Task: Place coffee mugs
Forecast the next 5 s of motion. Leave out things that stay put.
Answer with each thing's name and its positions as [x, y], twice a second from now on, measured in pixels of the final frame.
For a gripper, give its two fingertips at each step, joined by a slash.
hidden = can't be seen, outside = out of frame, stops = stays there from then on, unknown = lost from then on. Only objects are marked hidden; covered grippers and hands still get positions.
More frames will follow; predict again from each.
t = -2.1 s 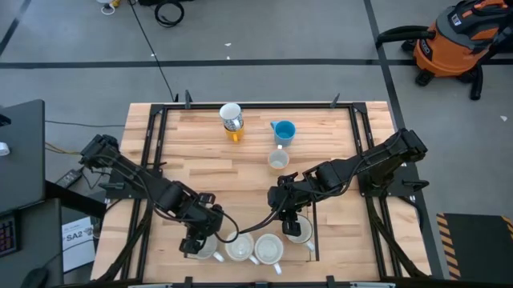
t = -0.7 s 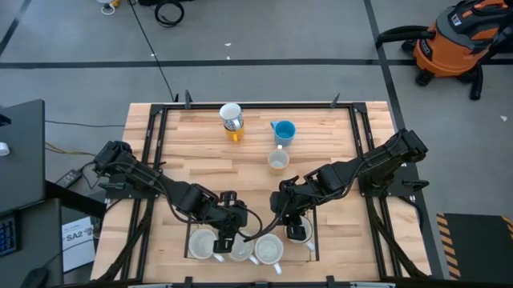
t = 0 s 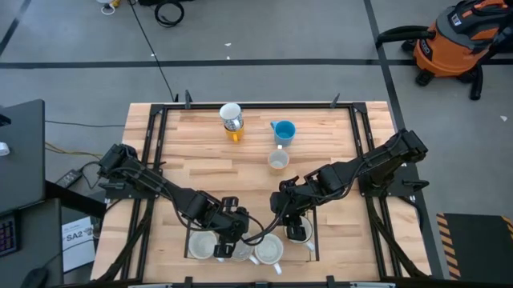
robot's left gripper: [239, 229]/[239, 236] [237, 230]/[237, 233] [234, 229]/[234, 232] [234, 229]/[234, 232] [234, 227]/[234, 235] [235, 225]/[234, 233] [259, 223]/[259, 231] [268, 222]/[268, 230] [249, 219]/[248, 227] [226, 204]/[224, 212] [224, 202]/[221, 210]
robot's right gripper: [278, 226]/[277, 219] [278, 226]/[277, 219] [278, 226]/[277, 219] [278, 226]/[277, 218] [278, 226]/[277, 218] [278, 226]/[278, 218] [285, 221]/[284, 214] [288, 220]/[287, 212] [273, 224]/[271, 217] [263, 226]/[262, 219] [262, 233]/[261, 227]

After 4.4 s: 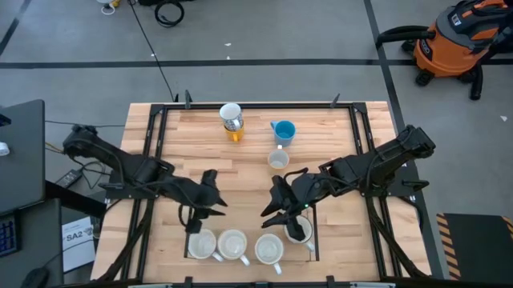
robot's right gripper: [264, 225]/[262, 218] [260, 229]/[259, 222] [265, 233]/[264, 227] [268, 233]/[268, 227] [269, 235]/[268, 229] [266, 238]/[265, 232] [263, 235]/[263, 234] [260, 231]/[260, 231] [260, 233]/[259, 230] [260, 237]/[258, 230] [276, 231]/[273, 224]

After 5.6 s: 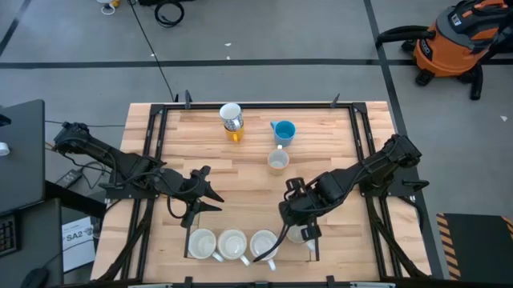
white mug with dark rim: [299, 230] [299, 230] [299, 232] [298, 238] [297, 245] stops
robot's left gripper: [224, 202]/[222, 210] [224, 202]/[222, 210] [224, 202]/[222, 210] [224, 202]/[222, 210] [224, 202]/[222, 210] [224, 202]/[222, 210] [224, 202]/[222, 210] [224, 202]/[222, 210] [224, 202]/[222, 210] [225, 201]/[222, 209] [232, 169]/[232, 176]
robot's right gripper: [294, 218]/[292, 211] [297, 216]/[296, 210] [295, 219]/[294, 214] [291, 224]/[291, 223] [294, 231]/[294, 230] [291, 233]/[291, 231] [290, 234]/[290, 231] [291, 236]/[289, 228] [288, 238]/[285, 230] [290, 213]/[288, 204] [295, 172]/[294, 164]

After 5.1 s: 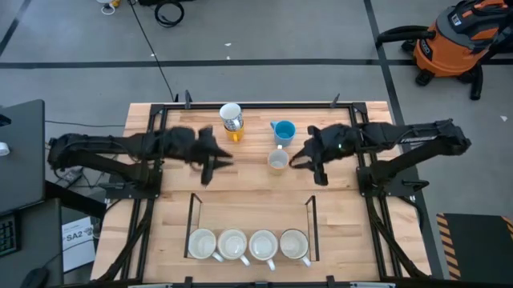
blue and white patterned mug: [232, 116] [232, 116] [232, 116] [232, 116] [231, 116] [230, 116] [229, 115] [230, 111] [232, 113] [229, 133] [225, 160]
robot's left gripper: [233, 158]/[233, 165] [224, 109]/[226, 115] [227, 110]/[228, 116] [230, 115]/[231, 121] [230, 118]/[231, 123] [231, 118]/[232, 120] [232, 118]/[232, 120] [232, 115]/[232, 117] [232, 113]/[232, 114] [233, 135]/[233, 136] [225, 161]/[225, 162]
robot's right gripper: [294, 167]/[293, 160] [286, 158]/[285, 152] [277, 157]/[275, 151] [270, 155]/[269, 150] [270, 154]/[268, 148] [269, 154]/[268, 148] [269, 154]/[268, 148] [269, 154]/[268, 148] [269, 154]/[268, 148] stops

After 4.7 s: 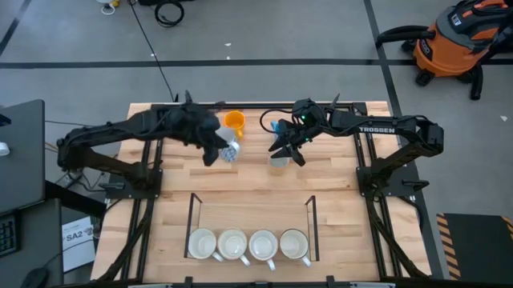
blue and white patterned mug: [227, 144] [224, 170] [231, 194] [231, 204] [233, 210] stops
robot's left gripper: [229, 144]/[229, 145] [225, 169]/[226, 170] [233, 191]/[234, 192] [238, 205]/[239, 206] [238, 208]/[239, 209] [238, 211]/[239, 212] [238, 214]/[241, 218] [239, 213]/[242, 218] [238, 198]/[238, 204] stops

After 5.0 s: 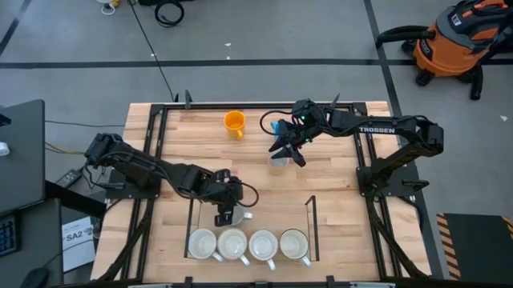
robot's left gripper: [236, 199]/[236, 205] [235, 203]/[235, 204] [231, 204]/[231, 206] [230, 207]/[231, 208] [228, 205]/[231, 211] [229, 199]/[232, 206] [232, 187]/[235, 193] [236, 179]/[239, 184] [247, 161]/[251, 166] [266, 140]/[270, 144] [267, 148]/[272, 152]
robot's right gripper: [271, 158]/[269, 152] [271, 158]/[269, 152] [271, 158]/[269, 152] [272, 158]/[269, 152] [271, 157]/[269, 151] [272, 150]/[272, 144] [281, 149]/[283, 144] [284, 154]/[286, 149] [286, 156]/[289, 152] [294, 147]/[296, 142] [296, 140]/[298, 135]

